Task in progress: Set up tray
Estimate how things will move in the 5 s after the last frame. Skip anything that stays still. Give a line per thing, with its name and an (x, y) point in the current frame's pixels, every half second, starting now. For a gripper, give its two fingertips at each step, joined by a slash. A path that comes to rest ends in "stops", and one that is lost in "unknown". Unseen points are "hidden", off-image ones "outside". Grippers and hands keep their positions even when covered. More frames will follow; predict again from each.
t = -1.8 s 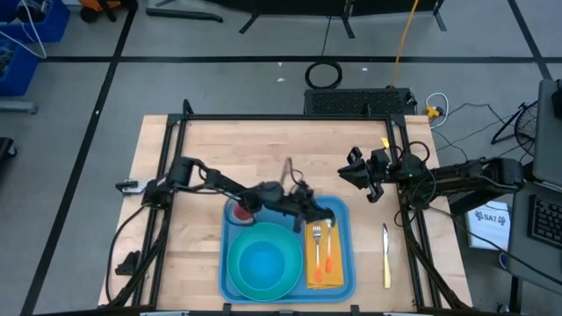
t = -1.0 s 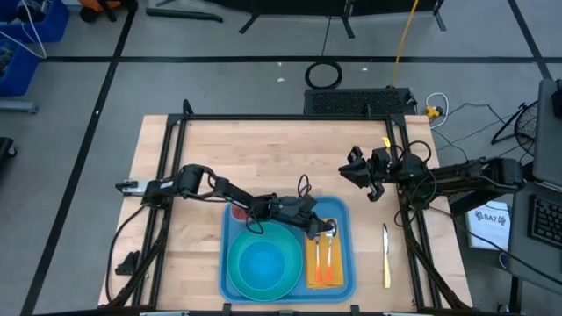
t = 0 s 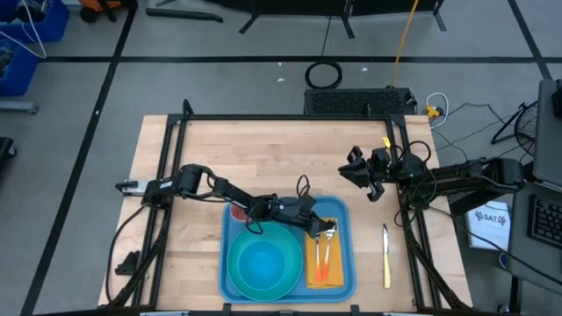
robot's left gripper: (331, 227)/(332, 228) (331, 227)/(333, 229) (329, 226)/(333, 231) (327, 224)/(332, 231) (327, 221)/(331, 232) (327, 226)/(329, 239) (328, 224)/(331, 235) (332, 215)/(333, 229) (295, 182)/(299, 199) (251, 182)/(251, 197) (242, 180)/(241, 197)
robot's right gripper: (342, 168)/(341, 165) (343, 168)/(341, 166) (343, 168)/(341, 166) (343, 168)/(341, 166) (342, 169)/(341, 166) (342, 169)/(341, 166) (342, 169)/(341, 166) (338, 173)/(336, 171) (332, 175)/(332, 173) (365, 192)/(366, 191) (368, 205)/(369, 205)

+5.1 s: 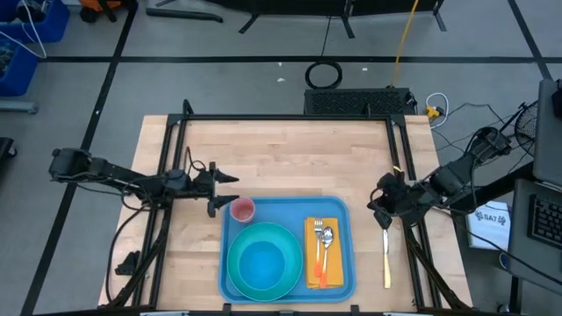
cream-handled knife: (386, 256) (386, 256) (386, 256) (386, 256) (386, 256) (386, 257) (382, 257) (370, 247) (346, 247) (335, 248) (335, 249)
robot's left gripper: (241, 180)/(240, 197) (225, 176)/(227, 192) stops
robot's right gripper: (368, 205)/(368, 205) (374, 228)/(374, 227) (391, 259)/(391, 259) (385, 277)/(385, 277) (386, 276)/(393, 274) (383, 271)/(389, 270) (386, 266)/(388, 266) (371, 254)/(373, 254) (343, 255)/(344, 255) (331, 261)/(333, 261) (331, 258)/(333, 258)

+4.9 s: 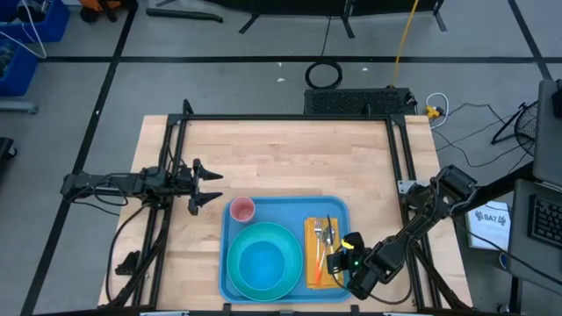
robot's right gripper: (332, 259)/(333, 258) (341, 266)/(343, 265) (345, 277)/(347, 277) (344, 269)/(346, 269) (334, 270)/(336, 270) (331, 267)/(332, 267) (330, 260)/(335, 259) (327, 258)/(337, 257) (329, 238)/(334, 231) (362, 222)/(364, 212) (362, 206)/(364, 197)

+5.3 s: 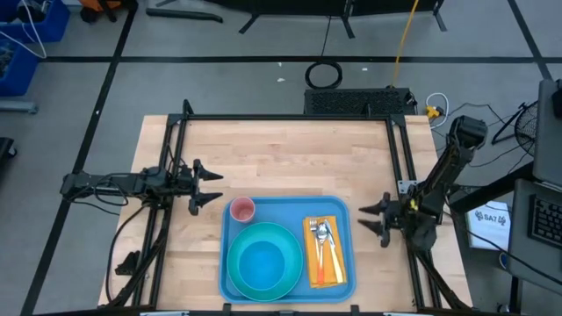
robot's right gripper: (360, 216)/(361, 206) (352, 232)/(347, 219) (355, 212)/(351, 200) (358, 204)/(356, 191) stops

